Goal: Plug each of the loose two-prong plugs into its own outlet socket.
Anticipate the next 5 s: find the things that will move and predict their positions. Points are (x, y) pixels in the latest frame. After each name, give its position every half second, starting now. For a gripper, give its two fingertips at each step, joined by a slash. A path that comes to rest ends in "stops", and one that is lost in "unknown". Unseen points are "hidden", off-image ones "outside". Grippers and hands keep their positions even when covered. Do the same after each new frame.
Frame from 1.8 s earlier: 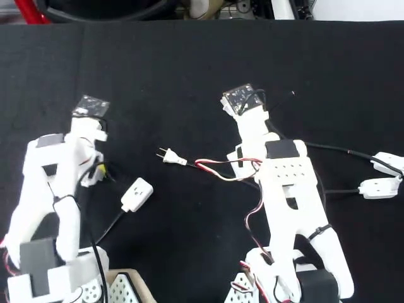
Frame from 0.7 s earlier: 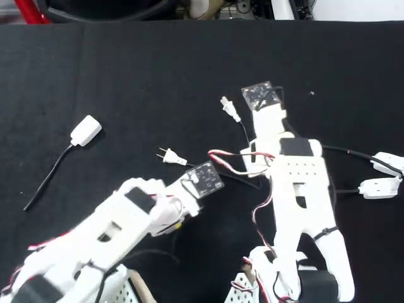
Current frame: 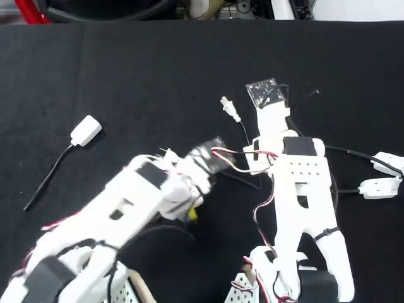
left gripper: (194, 218)/(180, 194) (138, 191)/(115, 181) (125, 193)/(108, 186) (112, 194)/(101, 192) stops
right gripper: (265, 156)/(275, 155) (244, 166)/(255, 163) (220, 176)/(231, 171) (196, 186)/(207, 178) (195, 181)/(207, 173) (200, 181)/(213, 175) (202, 187)/(216, 182) (198, 199)/(213, 196) (203, 198)/(218, 195) (201, 199)/(216, 196) (204, 197)/(219, 195)

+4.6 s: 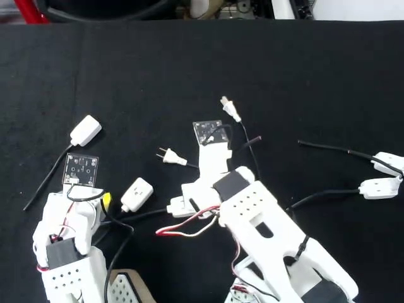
white outlet socket with black cord: (186, 206) (187, 205) (185, 208) (186, 209) (241, 207) (297, 206) (359, 210) (386, 206) hidden hidden (395, 188)
right gripper: (200, 199)/(215, 196) (205, 197)/(220, 194) (194, 201)/(209, 198) (194, 203)/(208, 199) (250, 203)/(264, 202) (306, 202)/(320, 204) (366, 208)/(380, 211) (388, 203)/(401, 210) (345, 183)/(361, 188) (251, 173)/(265, 169) (196, 166)/(208, 158)

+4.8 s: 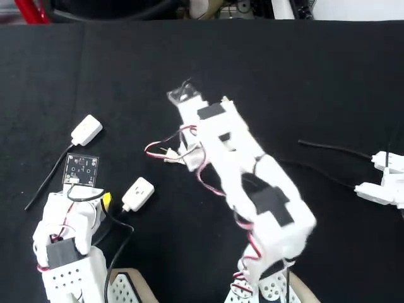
white two-prong plug with black cord: (174, 157) (175, 151) (176, 145) (186, 138) (202, 125) (204, 124) (202, 126) (200, 135) (192, 167) (192, 171) hidden
right gripper: (194, 167)/(207, 158) (198, 165)/(208, 157) (202, 164)/(209, 157) (213, 157)/(218, 150) (226, 142)/(231, 135) (224, 138)/(229, 131) (218, 137)/(222, 131) (213, 143)/(216, 136) (205, 165)/(206, 155) (206, 159)/(210, 145) (197, 182)/(210, 171)

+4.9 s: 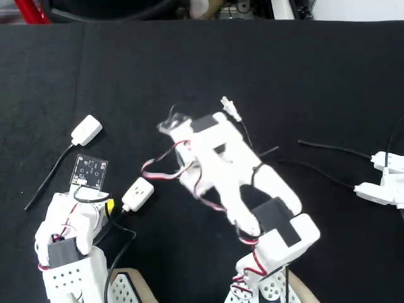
white two-prong plug with black cord: hidden hidden (192, 171) (191, 170) (190, 166) (190, 168) (201, 182) (215, 195) (217, 201) (216, 200) (214, 194)
white two-prong plug with black cord: (231, 110) (231, 110) (231, 110) (231, 110) (231, 110) (231, 110) (227, 111) (220, 112) stops
right gripper: (198, 183)/(210, 172) (194, 176)/(210, 170) (190, 170)/(209, 169) (189, 165)/(205, 170) (189, 160)/(202, 168) (191, 160)/(201, 166) (198, 174)/(207, 172) (207, 191)/(214, 184) (209, 196)/(216, 188) (208, 196)/(216, 189) (206, 193)/(214, 186)

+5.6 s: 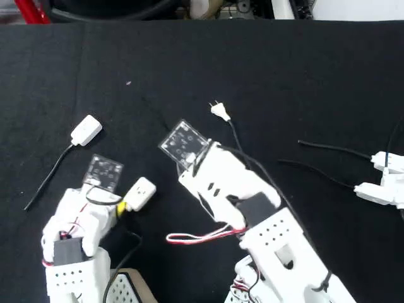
white outlet socket with black cord: (139, 194) (156, 193) (154, 193) (153, 193) (155, 193) stops
white two-prong plug with black cord: hidden (171, 137) (156, 160) (149, 173) (158, 174) hidden hidden hidden (182, 166) stops
left gripper: (125, 203)/(110, 197) (158, 186)/(134, 177) (149, 183)/(123, 175) (144, 177)/(113, 173) (145, 172)/(113, 173) (132, 178)/(112, 177) (115, 187)/(105, 186) stops
right gripper: (180, 169)/(189, 163) (166, 135)/(176, 130) (149, 159)/(160, 154) (145, 173)/(153, 166) (163, 175)/(171, 169) (201, 175)/(210, 171) (201, 174)/(212, 169) (200, 178)/(214, 171) (200, 180)/(217, 172) (194, 178)/(206, 165) (189, 176)/(198, 162)

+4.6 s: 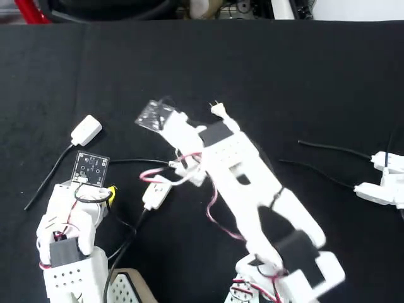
white two-prong plug with black cord: (182, 166) (182, 166) (182, 166) (182, 165) (178, 166) (183, 166) (195, 165) (199, 169) (201, 170) (198, 170) (194, 170)
right gripper: (192, 177)/(203, 163) (189, 176)/(196, 161) (186, 175)/(189, 159) (185, 172)/(189, 160) (180, 171)/(184, 160) (184, 172)/(190, 163) (196, 173)/(205, 166) (199, 176)/(211, 166) (200, 176)/(211, 167) (197, 176)/(206, 168) (193, 176)/(202, 168)

